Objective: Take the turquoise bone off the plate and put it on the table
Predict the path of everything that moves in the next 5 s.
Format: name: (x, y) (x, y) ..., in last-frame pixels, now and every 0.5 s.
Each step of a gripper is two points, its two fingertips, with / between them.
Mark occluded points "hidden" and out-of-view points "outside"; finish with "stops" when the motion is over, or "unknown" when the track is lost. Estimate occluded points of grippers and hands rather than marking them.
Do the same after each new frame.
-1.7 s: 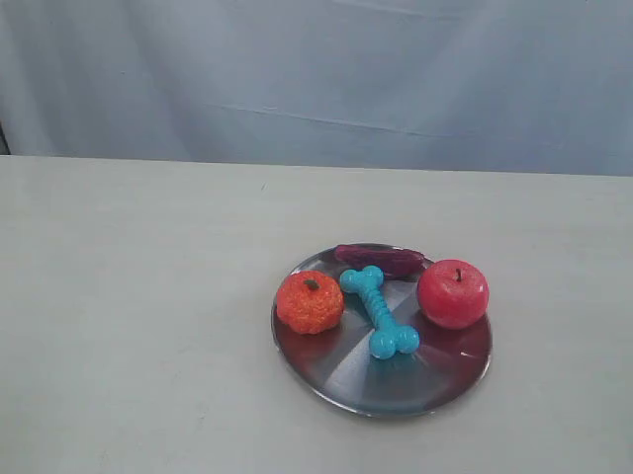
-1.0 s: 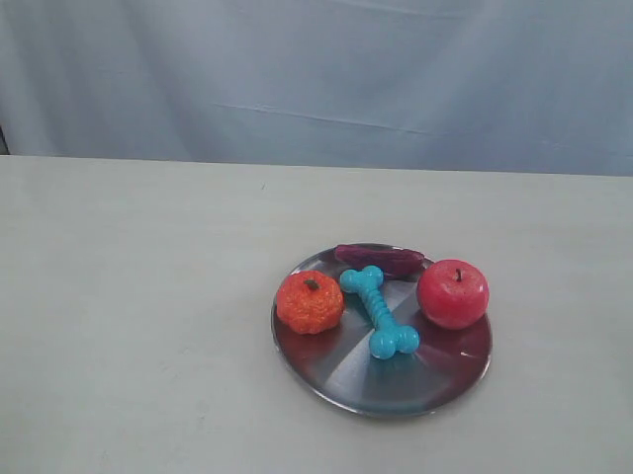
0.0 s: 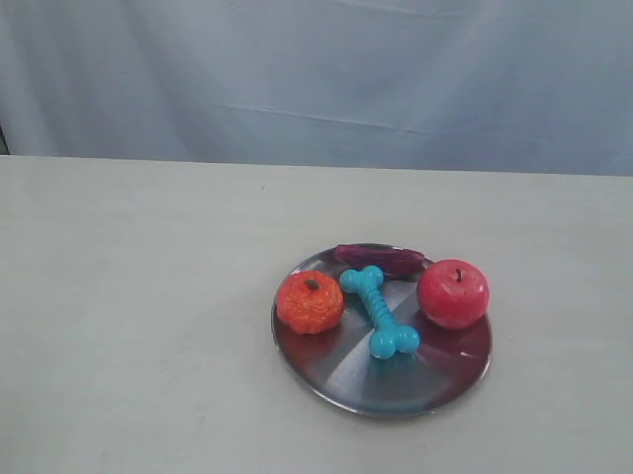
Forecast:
turquoise toy bone: (379, 311) (379, 311) (379, 311) (379, 311) (379, 311) (379, 311) (376, 290) (377, 234) (459, 200) (543, 237) (528, 313)
robot's right gripper: outside outside (458, 155)/(458, 155) (394, 255)/(404, 252) (355, 285)/(391, 272) (352, 302)/(386, 289) (360, 309)/(380, 301) (360, 235)/(381, 227) (523, 88)/(553, 87) (530, 227)/(556, 227) (515, 308)/(539, 309)

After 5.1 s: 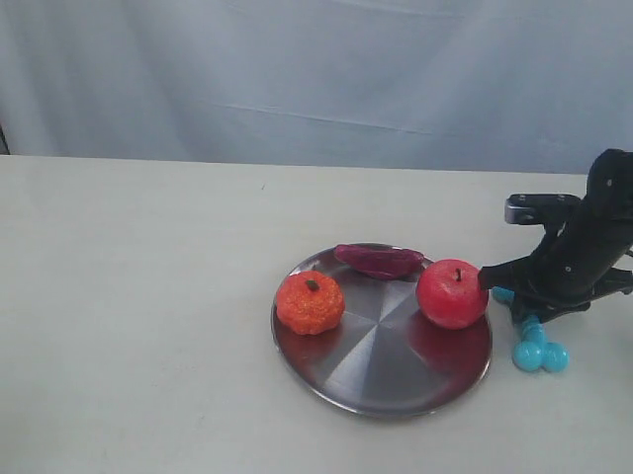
robot's right gripper: (516, 314)/(540, 314) (510, 317)/(550, 318) (562, 204)/(577, 204) outside outside outside outside outside outside outside outside

